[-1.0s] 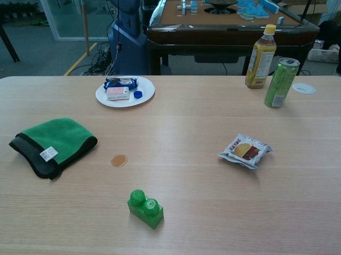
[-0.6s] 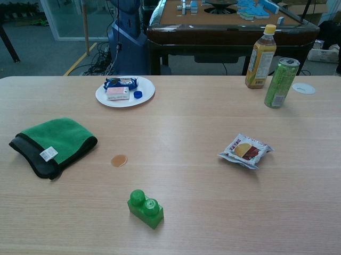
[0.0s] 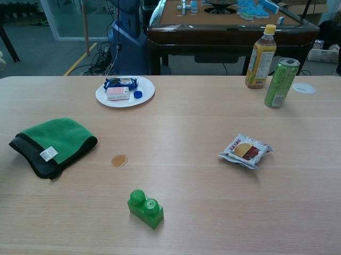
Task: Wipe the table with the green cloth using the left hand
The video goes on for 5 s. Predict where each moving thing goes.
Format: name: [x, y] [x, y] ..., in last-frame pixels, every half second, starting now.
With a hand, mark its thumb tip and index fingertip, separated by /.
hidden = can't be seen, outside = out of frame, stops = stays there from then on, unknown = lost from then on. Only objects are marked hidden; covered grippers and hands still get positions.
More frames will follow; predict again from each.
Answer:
green cloth with black trim: [53, 147] [53, 147] [53, 147] [54, 147] [51, 150] [60, 156] [79, 163] [101, 167] [95, 163] [77, 150] [100, 167]
left robot hand: [0, 101]/[4, 64] [31, 124]/[52, 87] [46, 141]/[76, 107] [48, 148]/[77, 114] [50, 151]/[68, 127] [67, 150]/[76, 132] [94, 156]/[100, 138] [120, 162]/[126, 143] [109, 159]/[117, 141] [88, 145]/[96, 128] [114, 167]/[126, 149]

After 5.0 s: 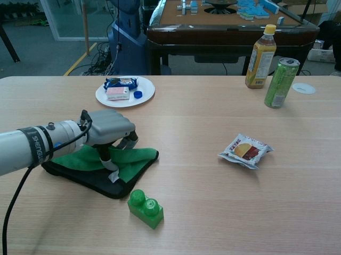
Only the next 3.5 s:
green cloth with black trim: [102, 168] [106, 175] [75, 146] [77, 111] [86, 105] [81, 114] stops
left robot hand: [116, 169]/[128, 151] [119, 174]/[131, 155] [85, 142]/[94, 124] [83, 99]/[87, 80] [84, 96]/[93, 78] [67, 110]/[88, 70] [34, 111]/[47, 68] [0, 106]/[4, 63]

